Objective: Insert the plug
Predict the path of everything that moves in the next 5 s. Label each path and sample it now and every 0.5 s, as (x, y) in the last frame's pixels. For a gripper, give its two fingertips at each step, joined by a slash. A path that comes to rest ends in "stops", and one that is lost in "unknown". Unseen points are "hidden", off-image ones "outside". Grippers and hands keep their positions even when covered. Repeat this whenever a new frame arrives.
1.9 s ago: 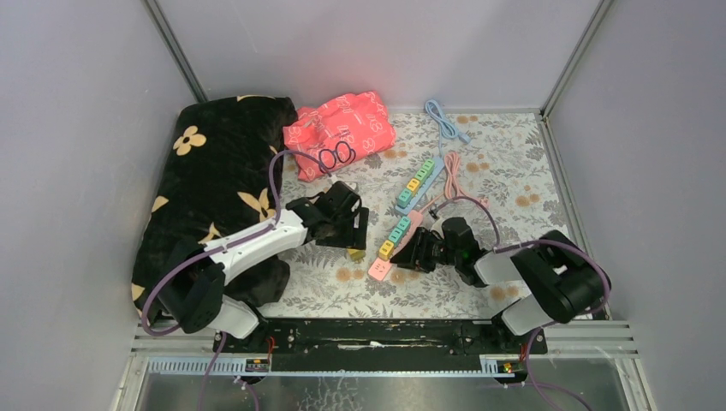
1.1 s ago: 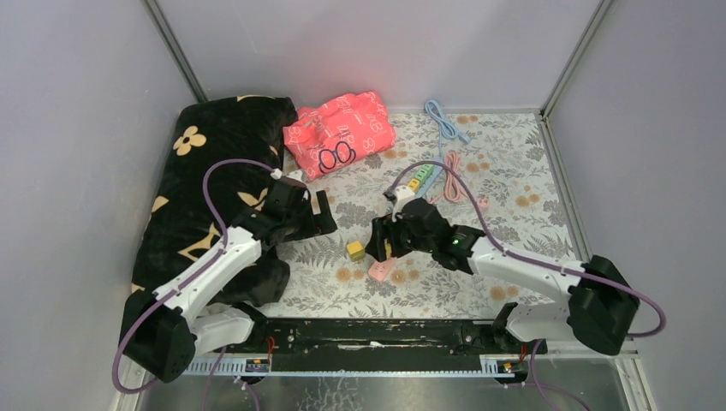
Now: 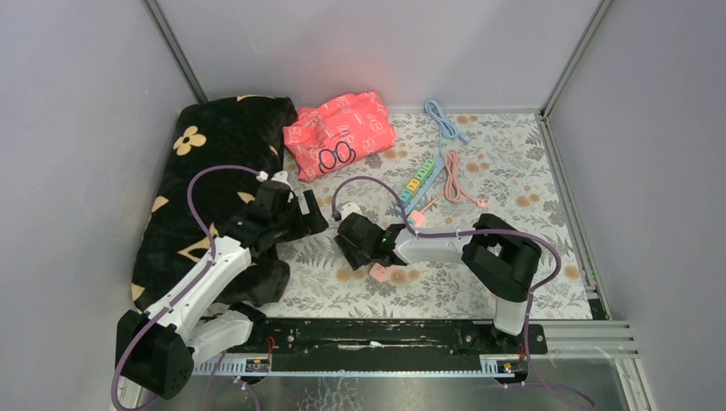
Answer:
yellow cube plug: hidden hidden hidden (354, 241) (354, 243) (353, 244) (354, 243) (358, 240) (364, 246) (368, 255) (370, 260)
robot's left gripper: (299, 231)/(327, 223) (306, 232)/(332, 224) (322, 229)/(344, 223) (338, 234)/(351, 230) (348, 243)/(357, 239) (349, 241)/(358, 238) (352, 241)/(357, 240) (355, 236)/(361, 236) (361, 242)/(368, 243) (363, 251)/(370, 253) (367, 256)/(374, 259)
robot's right gripper: (352, 258)/(366, 248) (351, 256)/(363, 247) (348, 249)/(358, 237) (352, 252)/(360, 238) (349, 249)/(356, 234) (351, 253)/(358, 238) (351, 253)/(358, 238) (351, 261)/(366, 234) (364, 263)/(386, 241) (381, 259)/(405, 249) (395, 253)/(409, 255)

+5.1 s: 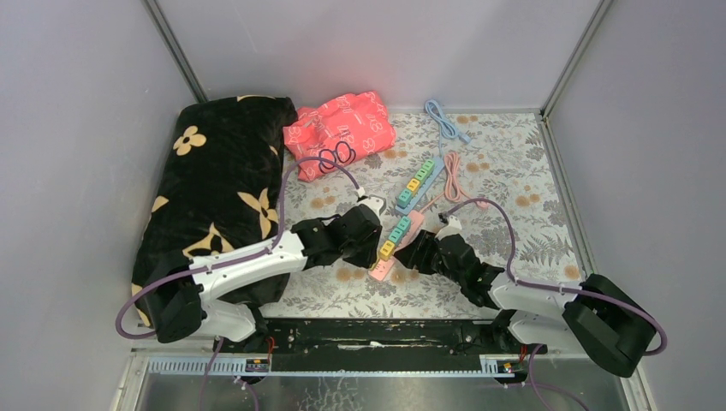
robot's right gripper: (396, 253)/(407, 255) (390, 259)/(397, 262) (388, 260)/(394, 262) stops

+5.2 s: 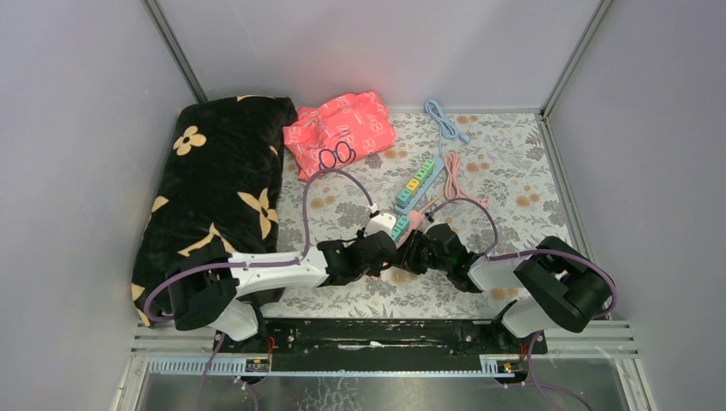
robot's left gripper: (372, 259)/(380, 262) (371, 261)/(378, 264) (373, 261)/(380, 265) (371, 261)/(378, 264) (372, 263)/(379, 266) (372, 262)/(379, 266) (372, 262)/(379, 266) (370, 262)/(382, 268) (352, 245)/(380, 255) (291, 204)/(325, 202) (256, 201)/(289, 197)
robot's right gripper: (386, 259)/(390, 262) (386, 259)/(390, 262) (386, 260)/(390, 262) (386, 260)/(389, 262) (385, 260)/(389, 262) (385, 260)/(389, 262) (384, 260)/(390, 263) (384, 257)/(392, 261) (397, 248)/(415, 252) (432, 217)/(464, 218) (489, 199)/(527, 205)

